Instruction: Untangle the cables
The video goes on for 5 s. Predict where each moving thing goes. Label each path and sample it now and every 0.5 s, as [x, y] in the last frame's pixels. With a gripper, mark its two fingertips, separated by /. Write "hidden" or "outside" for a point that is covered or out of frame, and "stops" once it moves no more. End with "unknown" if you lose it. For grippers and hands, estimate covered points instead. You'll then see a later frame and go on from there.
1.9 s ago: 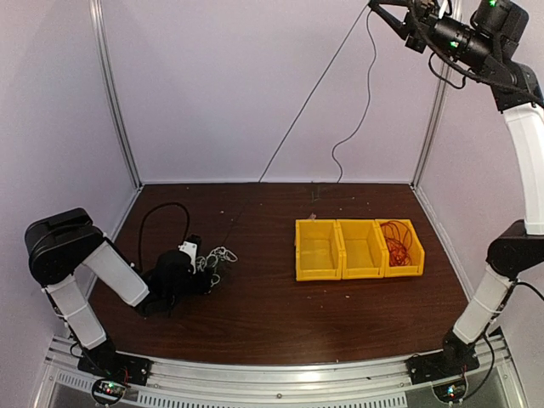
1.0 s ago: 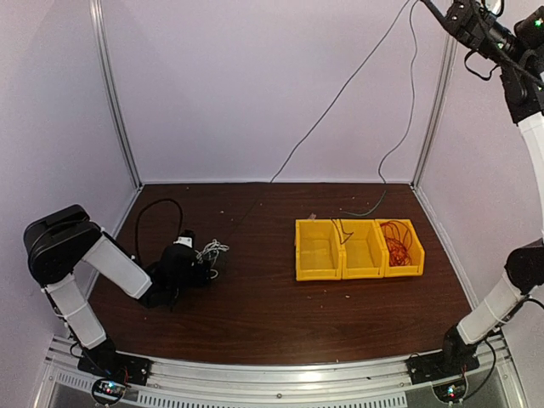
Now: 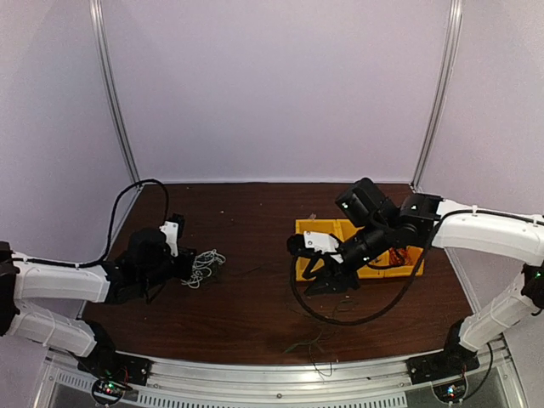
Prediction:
dark green cable: [285, 310] [285, 321] [287, 323] [287, 323] [287, 323] [287, 323] [285, 320] [278, 312] [285, 319] stops
white cable: [202, 268] [201, 268] [201, 269] [199, 269] [198, 269] [201, 269] [201, 260] [195, 237] [215, 267] [216, 267] [212, 250]
white cable: [202, 268] [201, 268] [201, 269] [199, 269] [198, 269] [201, 269] [201, 260] [195, 237] [215, 267] [216, 267] [212, 250]
white cable: [202, 268] [201, 268] [201, 269] [199, 269] [198, 269] [201, 269] [201, 260] [195, 237] [215, 267] [216, 267] [212, 250]
robot's left gripper: [190, 251]/[195, 252] [195, 255]/[206, 256] [199, 263]/[209, 264] [203, 262]/[209, 262] [205, 265]/[206, 265] [205, 265]/[205, 265] [204, 264]/[204, 264] [201, 271]/[201, 271] [161, 234]/[171, 233] [187, 270]/[202, 274] [214, 258]/[224, 262]
robot's right gripper: [306, 293]/[305, 278] [245, 265]/[248, 249] [223, 276]/[228, 265] [213, 275]/[218, 264] [215, 267]/[218, 263] [215, 269]/[218, 266] [219, 269]/[219, 269] [211, 201]/[211, 201] [216, 246]/[216, 246] [215, 250]/[215, 250] [213, 253]/[213, 253]

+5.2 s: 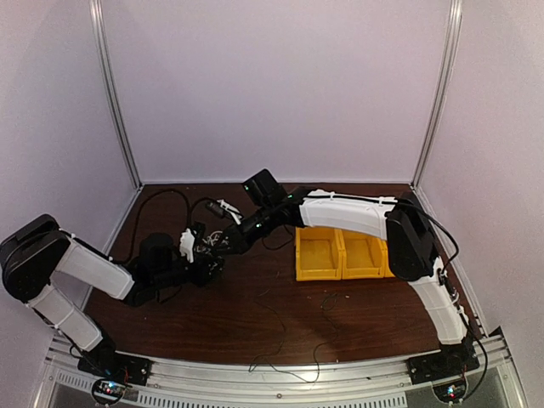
white cable: [210, 244] [214, 235] [220, 225] [221, 249] [223, 272] [224, 286] [224, 285] [224, 285] [210, 270] [151, 208] [134, 142]
white cable: [210, 244] [214, 235] [220, 225] [221, 249] [223, 272] [224, 286] [224, 285] [224, 285] [212, 277] [178, 274] [190, 249]
white cable: [210, 244] [214, 235] [220, 225] [221, 249] [223, 272] [224, 286] [224, 285] [224, 285] [212, 277] [181, 272] [192, 249]
robot's left gripper: [218, 259]/[223, 261] [211, 250]/[211, 250] [198, 257]/[206, 259] [188, 245]/[200, 250] [186, 249]/[201, 253] [212, 270]/[227, 274] [215, 276]/[225, 281] [216, 295]/[226, 301] [216, 287]/[216, 287] [119, 162]/[119, 162] [76, 41]/[76, 41]
robot's right gripper: [213, 254]/[213, 254] [225, 232]/[225, 232] [237, 195]/[237, 195] [238, 184]/[238, 184] [231, 258]/[231, 258] [247, 287]/[247, 287] stops

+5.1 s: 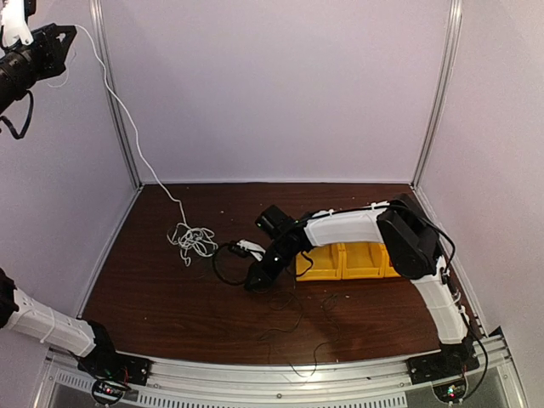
white cable: [129, 123] [143, 133] [156, 144] [156, 136] [143, 130] [158, 129] [176, 130] [201, 135] [242, 155] [264, 174] [289, 199]
white cable: [193, 242] [186, 254] [180, 267] [180, 261] [180, 266] [194, 265] [211, 264] [223, 263] stops
white cable: [195, 242] [189, 255] [183, 268] [180, 262] [181, 268] [197, 267] [214, 265] [227, 263] stops
robot's left gripper: [81, 30]/[81, 30] [163, 133]/[163, 133] [146, 82]/[146, 82] [146, 68]/[146, 68] [132, 54]/[132, 54] [46, 4]/[46, 4] [140, 86]/[140, 86] [207, 100]/[207, 100] [250, 108]/[250, 108] [276, 126]/[276, 126] [290, 133]/[290, 133]
robot's right gripper: [249, 287]/[249, 287] [242, 250]/[247, 234] [203, 290]/[208, 270] [177, 281]/[186, 258] [189, 263]/[189, 263] [242, 255]/[243, 255] [231, 242]/[239, 228] [316, 215]/[326, 203] [374, 206]/[386, 198] stops

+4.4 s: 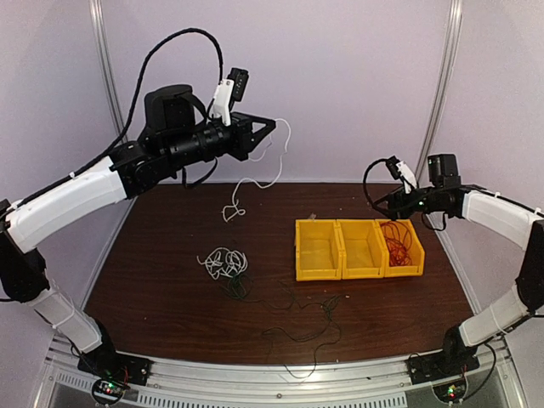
white cable: [259, 169] [284, 194] [308, 218] [313, 229] [319, 253] stops
robot's left gripper: [274, 125]/[274, 125] [285, 124]/[285, 124] [306, 184]/[306, 184] [316, 203]/[316, 203] [322, 233]/[323, 233] [309, 205]/[324, 203] [207, 234]/[222, 233] [183, 264]/[195, 260] [197, 262]/[205, 259] [199, 257]/[203, 255] [203, 249]/[203, 249]
robot's right gripper: [373, 205]/[385, 198] [372, 208]/[384, 201] [372, 208]/[384, 201] [371, 209]/[383, 202] [371, 211]/[382, 204] [370, 212]/[381, 204] [311, 227]/[318, 211] [242, 254]/[247, 237] [240, 270]/[245, 255] [239, 290]/[244, 275] [238, 286]/[242, 268]

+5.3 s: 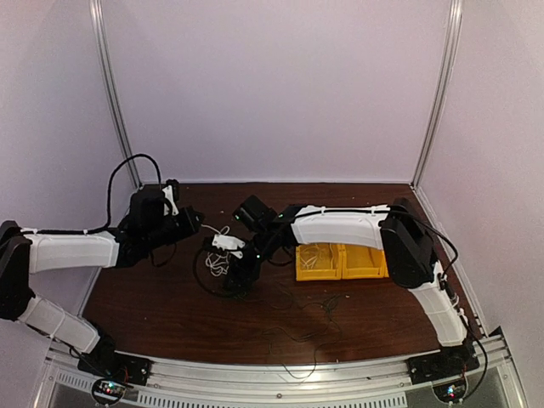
white cable: [218, 251] [216, 217] [176, 148] [128, 74] [203, 140] [202, 167] [201, 163] [201, 171] [232, 185] [274, 202] [303, 215]
white cable: [219, 263] [222, 259] [216, 251] [217, 259] [234, 259] [257, 265] [263, 268] stops
robot's left gripper: [203, 217]/[203, 217] [195, 166]/[195, 166] [137, 46]/[137, 46] [114, 5]/[114, 5] [163, 74]/[163, 74] [182, 101]/[182, 101] [184, 101]/[184, 101] [172, 90]/[172, 90] [211, 104]/[211, 104] [268, 137]/[268, 137] [298, 153]/[298, 153]
robot's right gripper: [226, 288]/[232, 266] [233, 278]/[233, 278] [234, 278]/[234, 278] [234, 278]/[235, 277] [239, 270]/[244, 251] [288, 245]/[294, 224] [279, 348]/[271, 315] [300, 307]/[294, 268] [353, 200]/[371, 179] [372, 208]/[392, 195] [370, 208]/[389, 196]

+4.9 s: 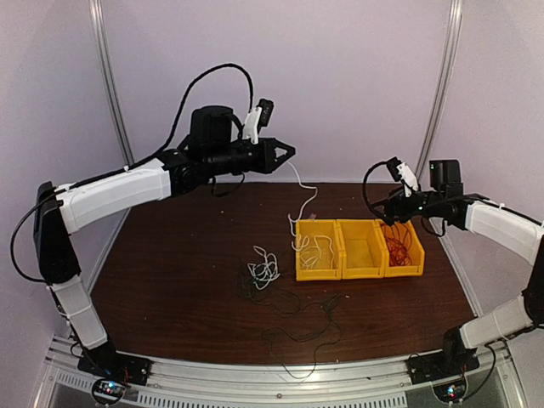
white cable: [302, 212] [315, 236] [317, 250] [318, 256] stops
white cable: [264, 268] [264, 268] [264, 268] [264, 268] [264, 268] [264, 268] [264, 269] [264, 269] [261, 254] [255, 222] [284, 170]
robot's left gripper: [295, 153]/[295, 153] [313, 183]/[313, 183] [319, 223]/[319, 223] [315, 215]/[329, 218] [260, 209]/[277, 214] [233, 274]/[248, 275] [242, 283]/[250, 282] [247, 287]/[252, 286] [248, 288]/[255, 286] [251, 289]/[251, 289] [247, 290]/[247, 290]
robot's right gripper: [370, 207]/[389, 195] [368, 210]/[387, 198] [367, 214]/[384, 202] [366, 215]/[383, 203] [352, 221]/[366, 206] [290, 243]/[295, 233] [267, 272]/[273, 261] [263, 267]/[267, 262] [265, 260]/[265, 260] [253, 203]/[253, 203] [344, 16]/[344, 16]

